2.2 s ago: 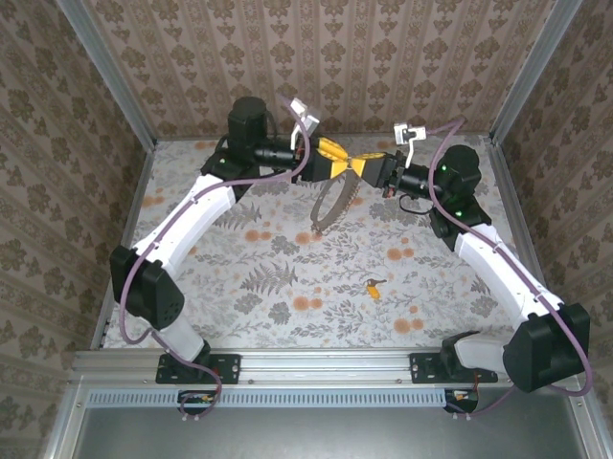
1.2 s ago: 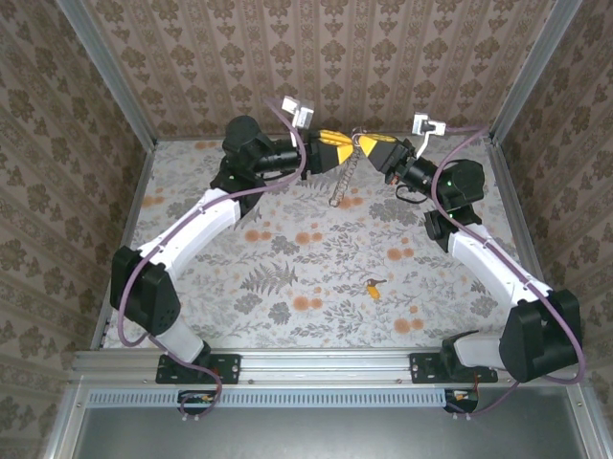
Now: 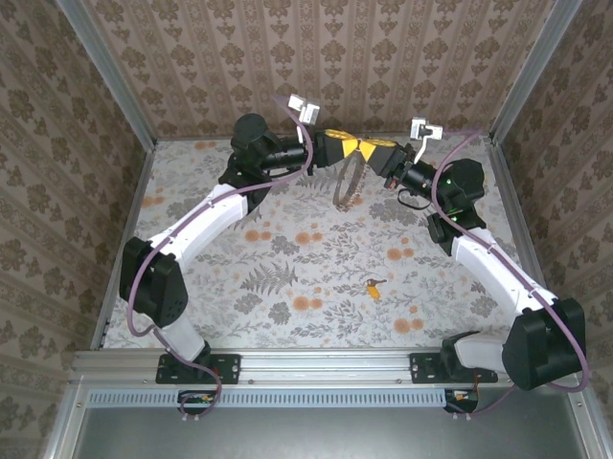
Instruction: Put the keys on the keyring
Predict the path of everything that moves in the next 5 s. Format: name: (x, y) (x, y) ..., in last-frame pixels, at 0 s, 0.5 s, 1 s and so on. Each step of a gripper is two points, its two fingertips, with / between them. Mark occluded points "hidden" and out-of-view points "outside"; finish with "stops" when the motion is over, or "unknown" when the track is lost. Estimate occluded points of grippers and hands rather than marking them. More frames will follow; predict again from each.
metal ring plate with keyrings: (351, 177) (345, 180) (339, 184) (352, 200) (348, 199) (329, 190) (324, 192) (303, 196) (295, 194) (290, 191) (289, 192)
robot's left gripper: (357, 143)/(357, 144) (360, 150)/(360, 150) (351, 155)/(351, 155) (348, 166)/(348, 166) (347, 166)/(347, 166) (328, 161)/(328, 161) (314, 166)/(314, 166) (294, 166)/(294, 166) (280, 164)/(280, 164) stops
robot's right gripper: (361, 145)/(361, 144) (361, 151)/(366, 145) (377, 161)/(382, 158) (367, 168)/(370, 165) (366, 170)/(370, 166) (381, 214)/(390, 217) (379, 279)/(389, 283) (375, 282)/(384, 285) (364, 281)/(371, 282) (360, 281)/(368, 282) (360, 279)/(364, 279)

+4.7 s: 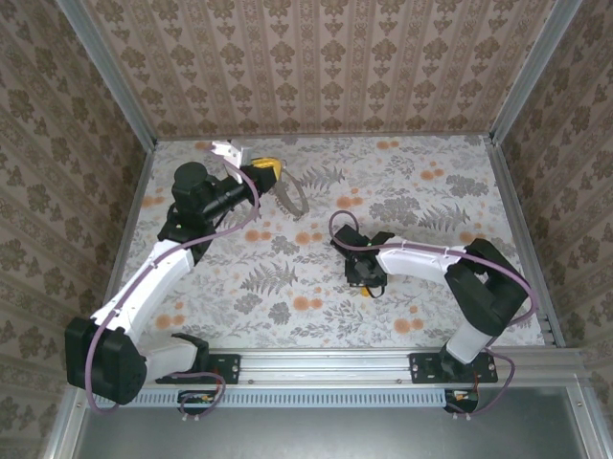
key with yellow tag: (367, 287) (372, 285) (370, 283) (369, 282) (370, 283) (371, 282) (370, 277) (369, 271) (373, 271) (377, 271) hidden
robot's right gripper: (358, 280)/(366, 280) (363, 278)/(363, 278) (362, 264)/(363, 264) (361, 268)/(372, 269) (358, 276)/(370, 274) (357, 278)/(371, 273) (363, 275)/(371, 273) (379, 262)/(384, 263) (376, 257)/(384, 259) (377, 267)/(387, 270) (380, 268)/(388, 269)

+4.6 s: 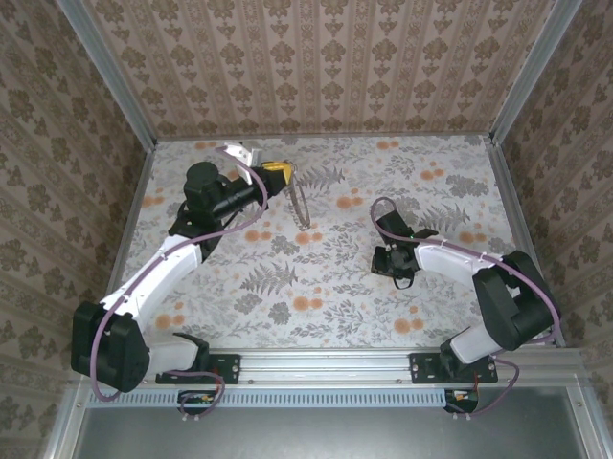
key with yellow tag: (377, 271) hidden hidden hidden hidden (361, 271) (357, 273) (356, 263) (356, 253) (357, 249) (369, 268)
robot's right gripper: (378, 268)/(387, 271) (378, 268)/(387, 269) (375, 269)/(385, 267) (374, 267)/(381, 265) (378, 265)/(378, 265) (366, 261)/(367, 261) (363, 268)/(364, 268) (357, 261)/(357, 261) (355, 249)/(355, 249) (357, 244)/(358, 244) (371, 264)/(371, 264)

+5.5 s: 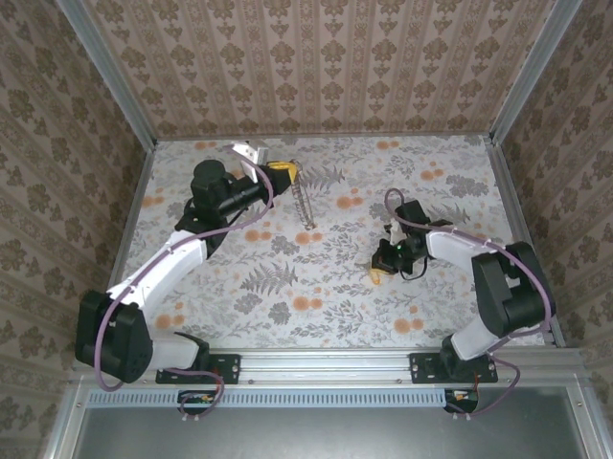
metal ring plate with keyrings: (303, 196) (304, 196) (305, 197) (306, 197) (306, 197) (306, 196) (306, 196) (307, 197) (311, 198) (323, 204) (344, 212)
key with yellow tag: (373, 273) (371, 272) (369, 270) (368, 268) (368, 268) (368, 268) (368, 268) (366, 251) (361, 231) (361, 210) (366, 194)
robot's left gripper: (295, 167)/(295, 167) (297, 169)/(297, 169) (298, 168)/(298, 168) (298, 168)/(298, 168) (298, 167)/(298, 168) (299, 168)/(299, 168) (299, 167)/(299, 167) (299, 168)/(299, 168) (306, 171)/(306, 171) (318, 173)/(318, 173) (339, 182)/(339, 182)
robot's right gripper: (373, 268)/(373, 268) (369, 251)/(379, 255) (376, 257)/(386, 261) (373, 256)/(381, 259) (370, 257)/(377, 260) (370, 258)/(376, 260) (371, 258)/(373, 259) (371, 245)/(371, 245) (364, 223)/(365, 223) (364, 200)/(364, 200) (373, 182)/(374, 182)

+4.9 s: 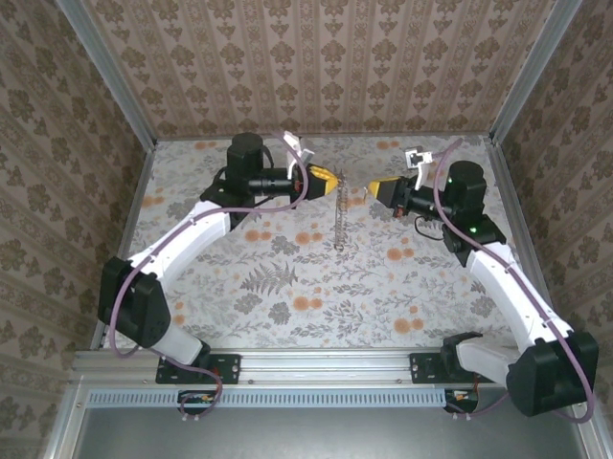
metal ring plate with keyrings: (341, 211) (355, 213) (353, 209) (354, 215) (357, 213) (358, 207) stops
robot's left gripper: (336, 182)/(336, 182) (352, 183)/(352, 183) (355, 179)/(355, 179) stops

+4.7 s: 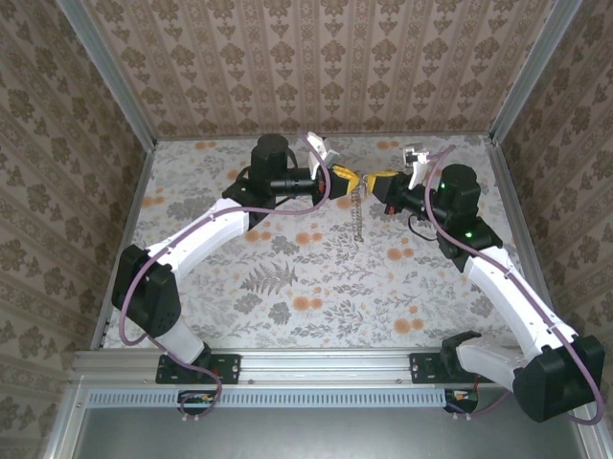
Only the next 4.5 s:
metal ring plate with keyrings: (357, 208) (358, 208) (358, 209) (354, 205) (354, 200) (354, 198) (354, 199) (354, 199) (352, 201) (342, 187)
key with yellow tag: (365, 188) (363, 192) (362, 195) (361, 193) (360, 186) (360, 183) (359, 182) (358, 181) (356, 184) (350, 172)
robot's left gripper: (357, 181)/(357, 181) (356, 180)/(356, 180) (356, 179)/(356, 179) (356, 175)/(356, 175) (356, 172)/(356, 172) (352, 164)/(352, 164) (353, 165)/(353, 165) (353, 164)/(353, 164) (345, 158)/(348, 162) (316, 140)/(321, 149)
robot's right gripper: (370, 176)/(371, 176) (370, 181)/(370, 181) (367, 185)/(367, 185) (362, 189)/(367, 187) (369, 175)/(376, 172) (360, 165)/(366, 163) (359, 162)/(360, 161) (359, 163)/(359, 163) (358, 165)/(358, 165) (350, 153)/(350, 153)

